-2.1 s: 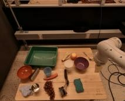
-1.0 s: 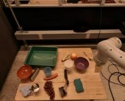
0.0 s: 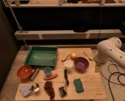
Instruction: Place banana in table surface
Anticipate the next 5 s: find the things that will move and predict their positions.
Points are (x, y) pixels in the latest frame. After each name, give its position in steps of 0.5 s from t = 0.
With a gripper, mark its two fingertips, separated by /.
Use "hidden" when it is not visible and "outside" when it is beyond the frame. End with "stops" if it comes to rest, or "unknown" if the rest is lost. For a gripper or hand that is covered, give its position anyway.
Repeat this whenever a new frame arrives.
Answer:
robot's right gripper: (96, 72)/(93, 60) (95, 71)/(91, 59) (91, 62)/(87, 51) (86, 48)/(82, 38) (84, 46)/(80, 36) (82, 48)/(79, 39) (82, 50)/(78, 41) (81, 50)/(77, 41) (76, 52)/(72, 44) (72, 54)/(67, 47) (71, 56)/(66, 49)

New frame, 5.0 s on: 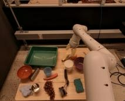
robot's right gripper: (71, 56)/(66, 49) (71, 58)/(65, 51) (70, 59)/(64, 52) (69, 60)/(64, 53) (70, 61)/(64, 54) (69, 60)/(64, 54) (69, 60)/(63, 54) (68, 60)/(63, 54) (69, 61)/(63, 55) (69, 62)/(64, 56) (66, 59)/(66, 58)

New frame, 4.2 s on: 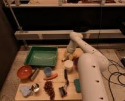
robot's right gripper: (69, 61)/(63, 55) (68, 60)/(65, 57) (66, 58)/(66, 58) (66, 56)/(65, 55) (65, 52)/(65, 52) (67, 53)/(63, 48) (70, 57)/(62, 48) (71, 58)/(64, 49) (70, 59)/(63, 50) (70, 60)/(63, 52) (70, 61)/(63, 53)

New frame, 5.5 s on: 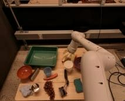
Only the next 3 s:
robot's right gripper: (70, 62)/(63, 54) (67, 60)/(64, 57) (65, 58)/(65, 58) (65, 58)/(65, 58) (67, 61)/(63, 56) (69, 62)/(61, 54) (69, 62)/(61, 55)

